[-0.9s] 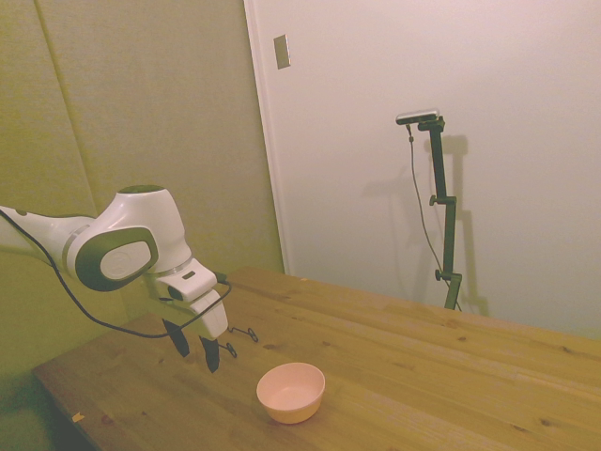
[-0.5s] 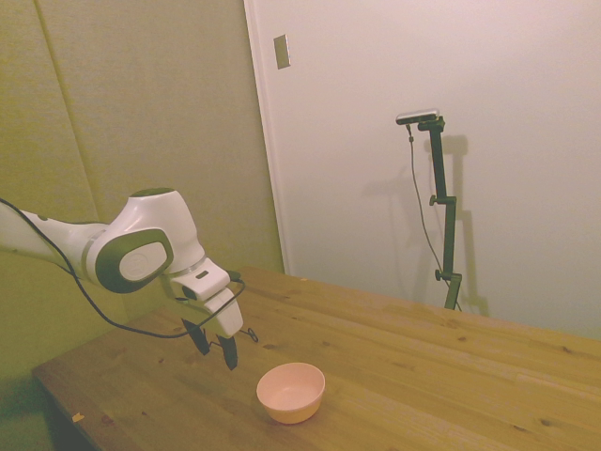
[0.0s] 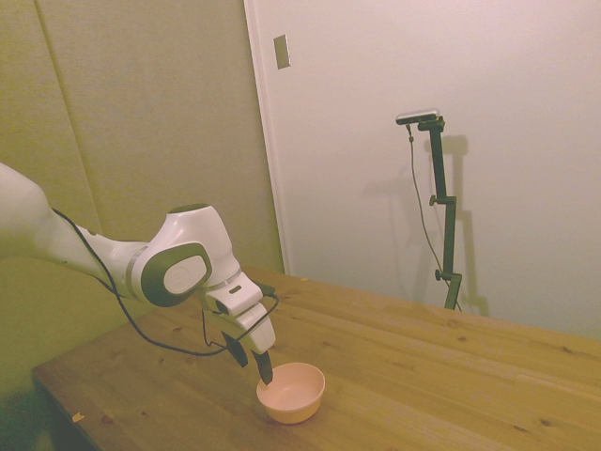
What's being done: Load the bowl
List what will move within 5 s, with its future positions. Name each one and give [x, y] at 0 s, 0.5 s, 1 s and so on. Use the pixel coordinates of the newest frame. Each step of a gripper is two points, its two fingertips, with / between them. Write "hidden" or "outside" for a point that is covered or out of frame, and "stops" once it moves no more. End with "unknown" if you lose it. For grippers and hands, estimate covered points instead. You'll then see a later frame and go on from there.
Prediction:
pink bowl: [291, 393] [291, 393] [291, 393] [291, 393] [288, 379] [265, 312] [239, 295] [233, 299] [232, 304] [228, 309] [226, 316]
gripper: [266, 376]/[244, 360] [285, 381]/[264, 365] [285, 381]/[269, 369] [280, 378]/[273, 372] [272, 357]/[271, 357] [251, 280]/[251, 280] [225, 269]/[225, 269] [220, 271]/[220, 271] [222, 279]/[222, 279] [218, 284]/[218, 284] [216, 290]/[216, 290]

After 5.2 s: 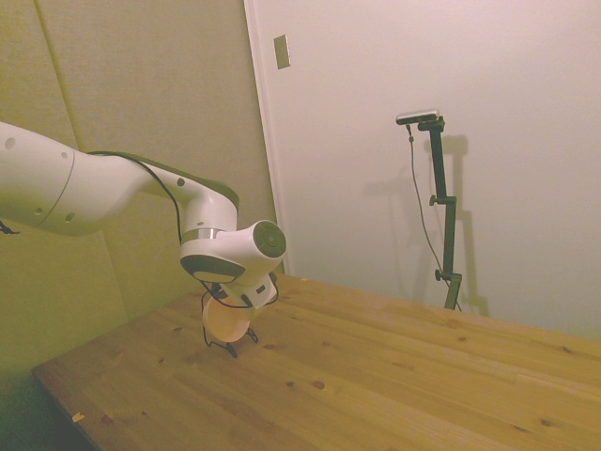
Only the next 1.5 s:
gripper: [217, 293]/[217, 293] [217, 294]/[217, 294] [219, 295]/[215, 290] [230, 292]/[216, 275]

